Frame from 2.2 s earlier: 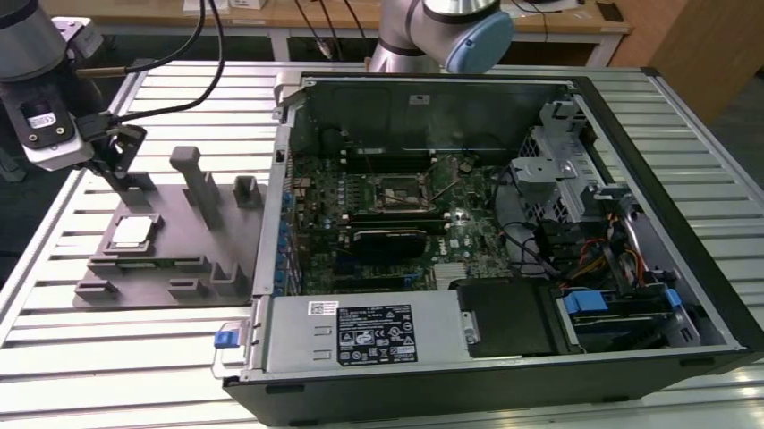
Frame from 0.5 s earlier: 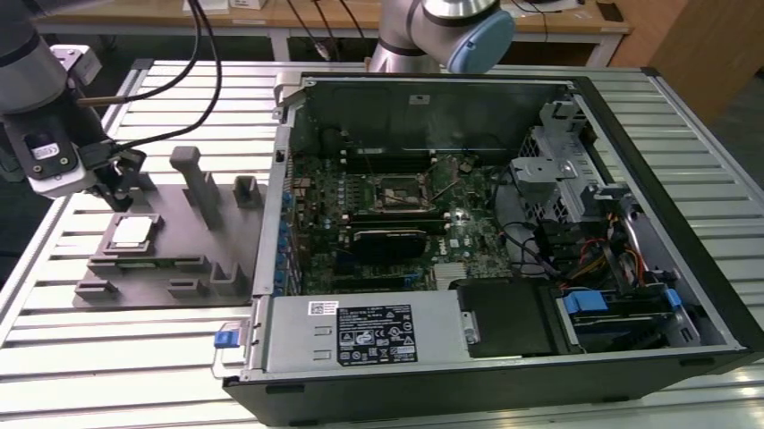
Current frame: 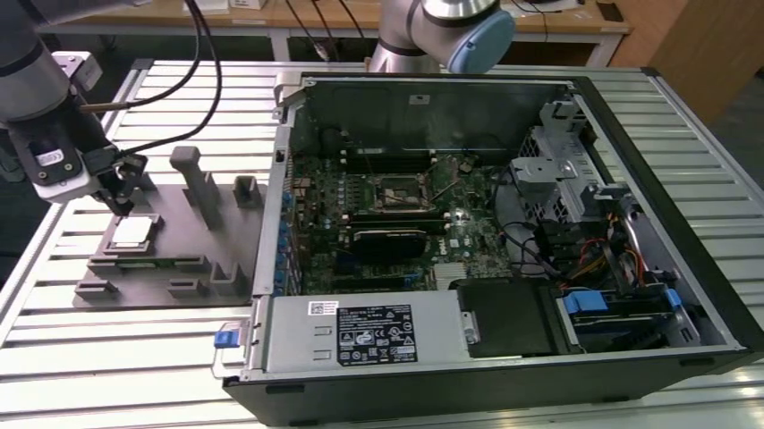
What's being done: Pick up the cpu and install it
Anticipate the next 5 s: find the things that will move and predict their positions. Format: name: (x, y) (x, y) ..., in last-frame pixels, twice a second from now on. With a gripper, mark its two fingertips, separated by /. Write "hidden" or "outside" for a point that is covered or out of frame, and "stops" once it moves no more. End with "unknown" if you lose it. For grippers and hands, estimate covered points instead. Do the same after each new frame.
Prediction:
gripper: (127, 210)/(127, 210) (127, 213)/(126, 213) (128, 216)/(128, 216) (130, 220)/(130, 220) (131, 223)/(131, 223) (133, 225)/(132, 225) (133, 225)/(132, 225) (136, 225)/(129, 225) (143, 225)/(122, 225) (149, 223)/(113, 224) (151, 223)/(111, 224)

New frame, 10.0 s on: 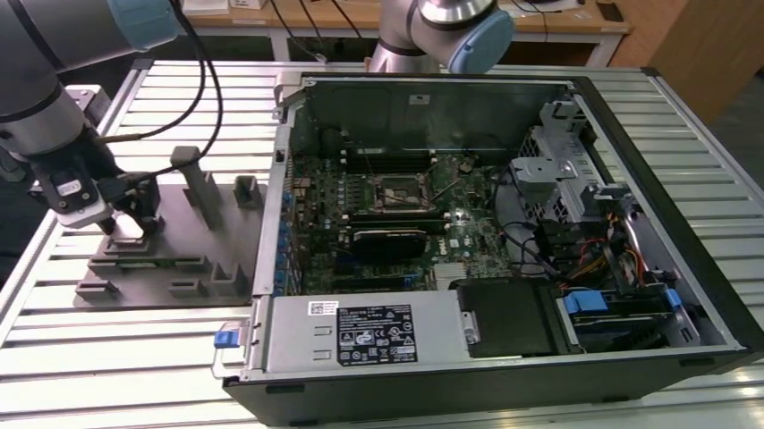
silver square CPU: (129, 228) (125, 222) (120, 216) (116, 211) (111, 204) (106, 198) (102, 191) (97, 184) (91, 177) (85, 169) (79, 161)
gripper: (150, 227)/(117, 228) (146, 222)/(113, 223) (143, 217)/(109, 218) (140, 213)/(105, 214) (137, 208)/(101, 208) (133, 201)/(97, 202) (128, 195)/(91, 195) (123, 186)/(85, 187) (117, 178)/(79, 178) (112, 169)/(72, 170) (107, 161)/(67, 162)

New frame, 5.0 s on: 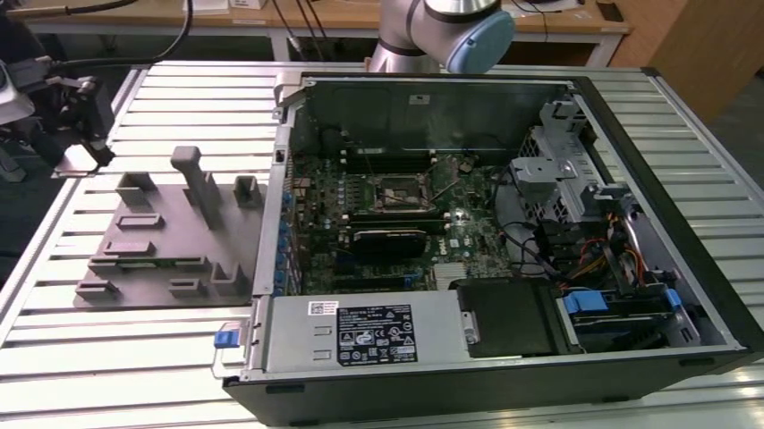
silver square CPU: (79, 161) (74, 154) (68, 146) (61, 137) (56, 131) (51, 124) (46, 118) (43, 113) (44, 113) (51, 113) (61, 113)
gripper: (107, 161)/(67, 162) (103, 154)/(62, 155) (97, 145)/(55, 146) (92, 138)/(50, 139) (88, 131)/(45, 132) (85, 125)/(41, 126) (81, 118)/(37, 120) (78, 113)/(33, 115) (78, 113)/(34, 115) (85, 113)/(40, 115) (95, 113)/(51, 115)

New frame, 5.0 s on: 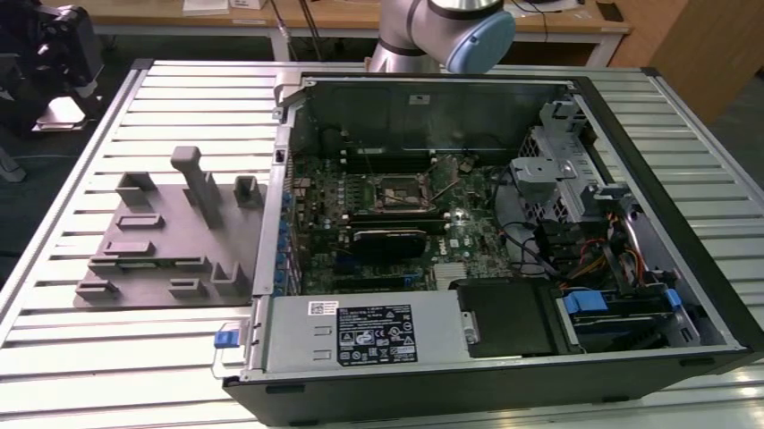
silver square CPU: (61, 113) (73, 113) (85, 113) (97, 113) (110, 113) (122, 113) (135, 112) (147, 112) (159, 112) (171, 112) (183, 112)
gripper: (95, 113)/(51, 115) (106, 113)/(62, 115) (117, 113)/(73, 115) (128, 113)/(84, 115) (141, 113)/(97, 115) (153, 113)/(109, 115) (165, 113)/(122, 115) (177, 113)/(133, 115) (189, 113)/(145, 115) (200, 113)/(157, 115) (211, 113)/(168, 115)

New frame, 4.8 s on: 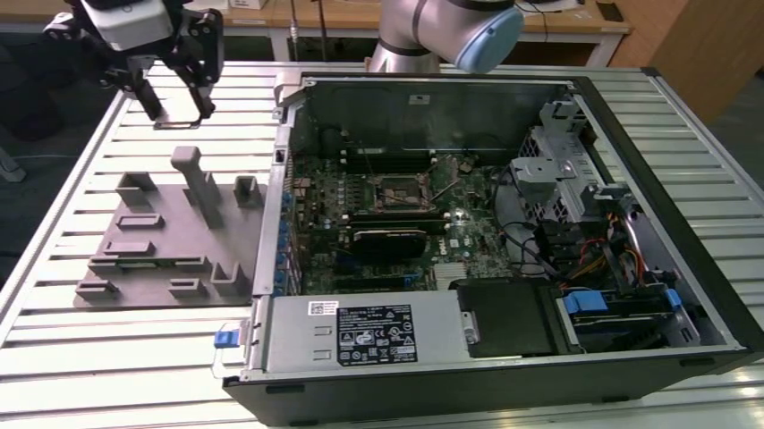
silver square CPU: (178, 112) (189, 112) (201, 112) (213, 112) (225, 112) (238, 112) (251, 112) (264, 112) (277, 112) (289, 113) (301, 114)
gripper: (207, 113)/(163, 115) (218, 113)/(174, 115) (229, 113)/(186, 115) (241, 113)/(197, 115) (252, 113)/(209, 115) (264, 113)/(221, 115) (277, 113)/(234, 115) (290, 113)/(248, 115) (303, 113)/(261, 115) (316, 113)/(274, 115) (328, 114)/(286, 116)

